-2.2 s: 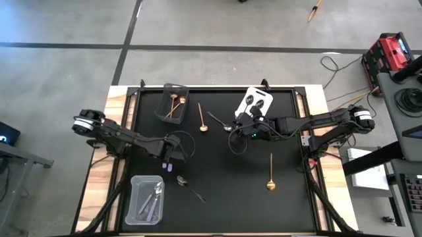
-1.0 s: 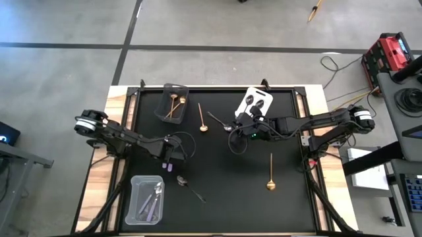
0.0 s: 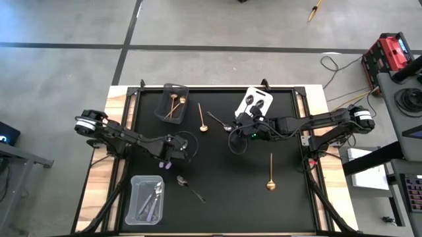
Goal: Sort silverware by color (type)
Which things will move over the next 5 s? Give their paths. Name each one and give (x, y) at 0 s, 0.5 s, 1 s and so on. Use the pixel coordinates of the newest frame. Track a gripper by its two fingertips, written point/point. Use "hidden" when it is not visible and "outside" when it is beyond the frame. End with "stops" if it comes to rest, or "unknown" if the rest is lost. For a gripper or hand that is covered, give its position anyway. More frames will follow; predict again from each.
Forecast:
purple-handled spoon: (175, 155) (176, 155) (176, 155) (176, 155) (176, 155) (176, 155) (176, 156) (176, 156) (178, 155) (176, 157) (162, 168)
left gripper: (177, 159)/(169, 155) (175, 159)/(170, 155) (175, 159)/(170, 155) (175, 159)/(169, 154) (175, 161)/(168, 155) (175, 161)/(168, 156) (174, 160)/(169, 156) (174, 160)/(171, 156) (176, 159)/(173, 156) (174, 160)/(172, 157) (161, 171)/(158, 169)

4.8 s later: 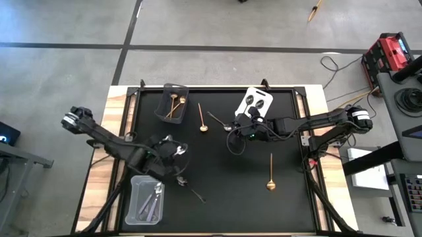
purple-handled spoon: (170, 159) (152, 179) (143, 195) (141, 199) (142, 199) stops
left gripper: (169, 163)/(166, 160) (151, 183)/(148, 181) (142, 198)/(139, 197) (141, 202)/(138, 201) (142, 202)/(139, 201) (143, 203)/(140, 202) (145, 202)/(142, 201) stops

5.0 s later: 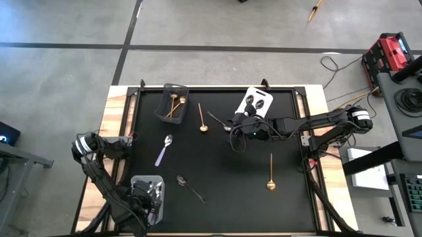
left gripper: (147, 203)/(140, 201) (149, 204)/(137, 199) (147, 208)/(134, 203) (150, 197)/(136, 192) (152, 185)/(139, 181) (155, 173)/(143, 166) (162, 156)/(155, 140) (171, 145)/(168, 134) (187, 140)/(184, 137) (188, 135)/(186, 133) (189, 131)/(187, 129)
right gripper: (229, 130)/(229, 120) (229, 130)/(229, 120) (229, 130)/(229, 120) (229, 133)/(228, 123) (229, 136)/(228, 126) (229, 140)/(228, 131) (233, 155)/(235, 146) (247, 168)/(249, 160) (259, 173)/(266, 167) (266, 174)/(275, 171) (267, 174)/(274, 173)

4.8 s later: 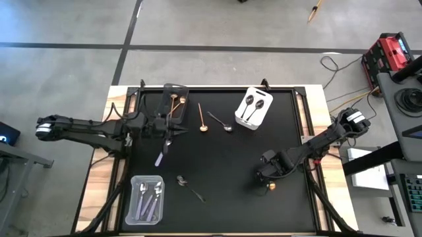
gold spoon: (271, 173) (271, 173) (270, 173) (266, 172) (255, 168) (245, 165) (232, 163) (218, 162) (215, 162) stops
left gripper: (189, 131)/(187, 129) (189, 131)/(188, 129) (190, 131)/(188, 129) (190, 131)/(189, 129) (191, 133)/(190, 131) (192, 135)/(191, 132) (196, 142)/(198, 138) (201, 150)/(206, 144) (206, 156)/(211, 151) (211, 161)/(215, 157) (212, 161)/(214, 158)
right gripper: (266, 174)/(275, 172) (267, 174)/(274, 173) (268, 174)/(272, 173) (264, 173)/(268, 172) (255, 170)/(257, 169) (245, 168)/(247, 166) (232, 166)/(233, 164) (218, 164)/(219, 162) stops

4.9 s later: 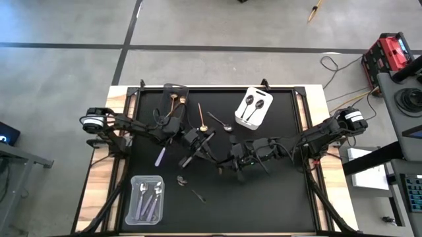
gold spoon: (215, 163) (205, 150) (196, 137) (192, 130) (193, 126) (194, 122) (194, 122) (195, 123) (196, 123) (198, 127) (206, 130)
left gripper: (214, 163)/(217, 161) (203, 150)/(205, 147) (191, 136)/(192, 134) (187, 128)/(187, 126) (187, 123)/(187, 121) (187, 119)/(187, 117) (188, 119)/(188, 116) (188, 119)/(189, 116) (189, 120)/(190, 117) (191, 126)/(191, 118) (191, 133)/(191, 121)
right gripper: (216, 166)/(217, 161) (217, 161)/(217, 154) (218, 155)/(218, 146) (215, 149)/(216, 140) (208, 143)/(211, 135) (200, 136)/(206, 129) (200, 134)/(207, 127) (200, 132)/(206, 126) (200, 129)/(204, 126) (208, 130)/(209, 127) (220, 131)/(220, 129)

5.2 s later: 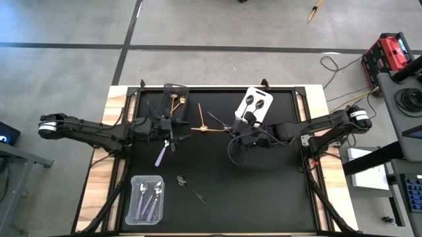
gold spoon: (212, 130) (212, 139) (203, 140) (198, 139) (198, 139) (198, 137) (194, 132) (179, 130) stops
left gripper: (191, 136)/(191, 123) (195, 140)/(194, 128) (201, 141)/(201, 131) (208, 141)/(208, 135) (208, 139)/(208, 135) (207, 137)/(207, 134) (202, 135)/(202, 132) (190, 134)/(190, 131) stops
right gripper: (225, 132)/(225, 129) (224, 139)/(224, 136) (213, 140)/(213, 137) (208, 140)/(208, 137) (209, 140)/(209, 135) (210, 140)/(210, 132) (212, 138)/(212, 125) (207, 142)/(208, 128) (191, 136)/(194, 125) (182, 133)/(185, 124) (181, 131)/(183, 126)

